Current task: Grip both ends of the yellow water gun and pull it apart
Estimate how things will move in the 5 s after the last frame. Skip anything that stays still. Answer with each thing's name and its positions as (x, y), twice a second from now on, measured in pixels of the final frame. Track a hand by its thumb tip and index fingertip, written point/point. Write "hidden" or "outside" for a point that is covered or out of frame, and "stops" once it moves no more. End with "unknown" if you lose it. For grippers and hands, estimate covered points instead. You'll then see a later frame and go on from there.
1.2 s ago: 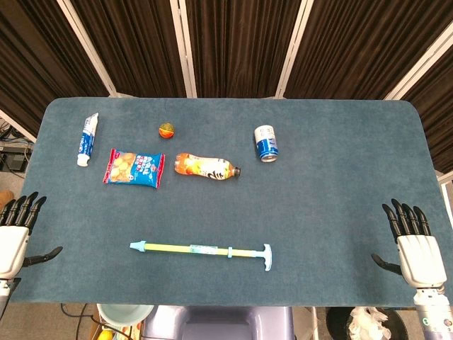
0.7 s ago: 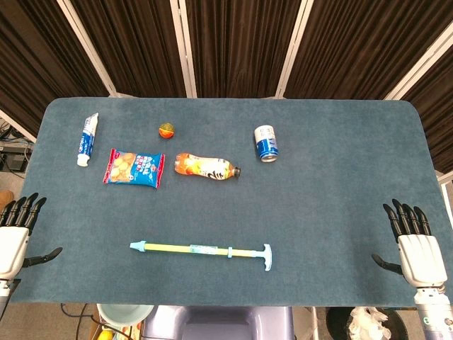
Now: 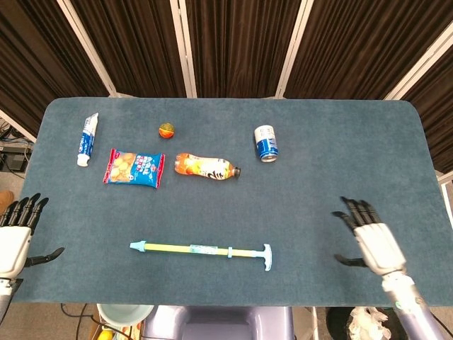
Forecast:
yellow and blue water gun: (204, 251) (204, 251) (204, 251) (204, 251) (204, 251) (205, 250) (203, 248) (199, 246) (197, 227) (198, 218) (200, 216)
left robot hand: (64, 249)/(48, 198) (66, 248)/(50, 198) (66, 247)/(51, 197) (67, 247)/(51, 197) (67, 247)/(52, 197) (67, 247)/(52, 197) (69, 244)/(56, 198) (80, 236)/(71, 198) (115, 228)/(111, 194) (138, 226)/(135, 197) (149, 224)/(147, 199)
right robot hand: (335, 256)/(333, 212) (290, 263)/(283, 229) (261, 268)/(257, 242) (253, 264)/(252, 244) (252, 259)/(253, 245) (255, 257)/(256, 246) (255, 254)/(256, 244) (252, 248)/(253, 238) (251, 232)/(252, 222) (251, 223)/(253, 215) (251, 220)/(253, 212)

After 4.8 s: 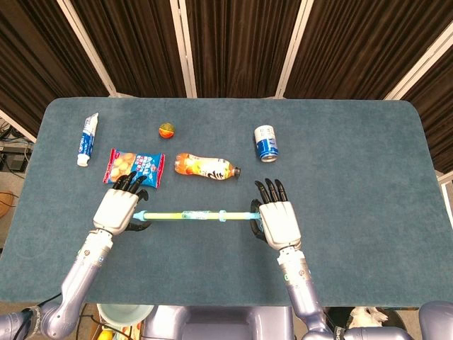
yellow and blue water gun: (200, 216) (200, 216) (200, 215) (200, 215) (201, 215) (203, 215) (209, 215) (217, 213) (224, 209) (233, 206) (243, 203)
left robot hand: (150, 223)/(147, 198) (149, 225)/(146, 200) (149, 225)/(146, 203) (154, 225)/(149, 207) (153, 222)/(147, 209) (154, 222)/(148, 211) (152, 224)/(145, 213) (144, 226)/(138, 215) (133, 228)/(127, 216) (123, 229)/(119, 213) (119, 230)/(119, 205)
right robot hand: (251, 220)/(253, 212) (251, 220)/(253, 211) (252, 220)/(253, 211) (251, 220)/(253, 211) (253, 220)/(255, 211) (257, 218)/(259, 209) (271, 216)/(273, 206) (295, 209)/(297, 200) (319, 200)/(322, 192) (338, 200)/(341, 190) (350, 203)/(353, 193)

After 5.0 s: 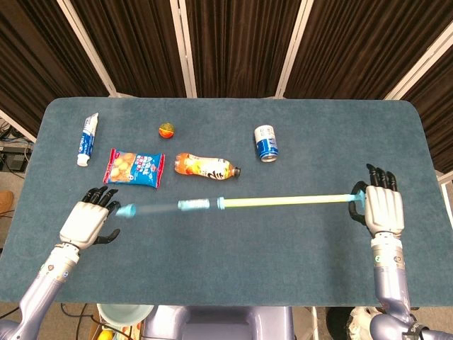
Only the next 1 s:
yellow and blue water gun: (243, 203) (237, 185) (237, 185)
left robot hand: (119, 230)/(119, 205) (120, 243)/(122, 194) (86, 239)/(72, 188)
right robot hand: (350, 203)/(353, 193) (348, 217)/(363, 172) (350, 238)/(362, 188)

